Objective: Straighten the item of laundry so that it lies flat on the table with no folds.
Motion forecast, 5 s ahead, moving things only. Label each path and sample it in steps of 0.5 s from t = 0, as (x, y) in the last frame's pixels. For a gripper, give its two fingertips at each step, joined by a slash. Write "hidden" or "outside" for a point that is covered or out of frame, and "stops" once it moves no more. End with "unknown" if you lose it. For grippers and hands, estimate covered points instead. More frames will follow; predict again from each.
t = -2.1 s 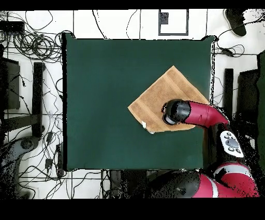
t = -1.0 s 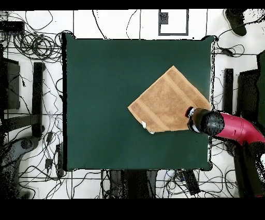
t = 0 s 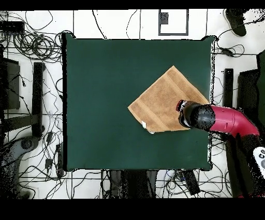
gripper: (183, 104)/(191, 107) (175, 108)/(183, 111) (166, 110)/(174, 113) (164, 109)/(172, 112) (165, 106)/(172, 109) (163, 110)/(170, 113) (160, 113)/(167, 117) stops

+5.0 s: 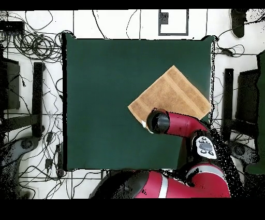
tan towel: (169, 103) (169, 103) (169, 103) (169, 103) (169, 102) (168, 100) (167, 97) (164, 91) (161, 88) stops
gripper: (160, 112)/(167, 116) (160, 112)/(166, 115) (160, 111)/(166, 115) (159, 111)/(166, 115) (159, 111)/(166, 115) (159, 110)/(165, 114) (156, 105)/(162, 110) (151, 95)/(155, 101) (148, 90)/(153, 96) (148, 88)/(152, 94) (146, 88)/(150, 94)

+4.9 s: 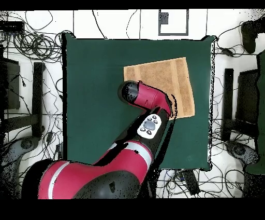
gripper: (147, 88)/(151, 94) (147, 90)/(152, 97) (155, 93)/(160, 100) (155, 85)/(159, 92) (157, 87)/(159, 95) (159, 96)/(161, 104) (162, 102)/(163, 110) (158, 104)/(159, 112) (154, 104)/(155, 111) (155, 103)/(156, 111) (155, 101)/(156, 108)

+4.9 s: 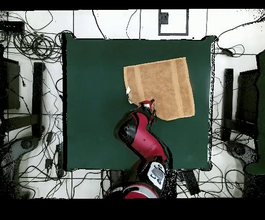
gripper: (156, 101)/(156, 108) (152, 101)/(153, 108) (150, 102)/(151, 109) (150, 102)/(151, 109) (147, 103)/(148, 111) (145, 105)/(146, 112) (143, 107)/(144, 114) (142, 111)/(142, 118) (142, 112)/(142, 119) (142, 110)/(142, 117) (146, 107)/(146, 114)

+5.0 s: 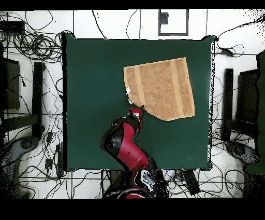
gripper: (145, 107)/(145, 114) (152, 111)/(151, 118) (152, 115)/(152, 122) (153, 117)/(152, 124) (153, 117)/(153, 124) (154, 117)/(153, 124) (154, 115)/(153, 122) (154, 110)/(153, 117) (154, 106)/(153, 113) (155, 105)/(154, 112) (155, 104)/(154, 111)

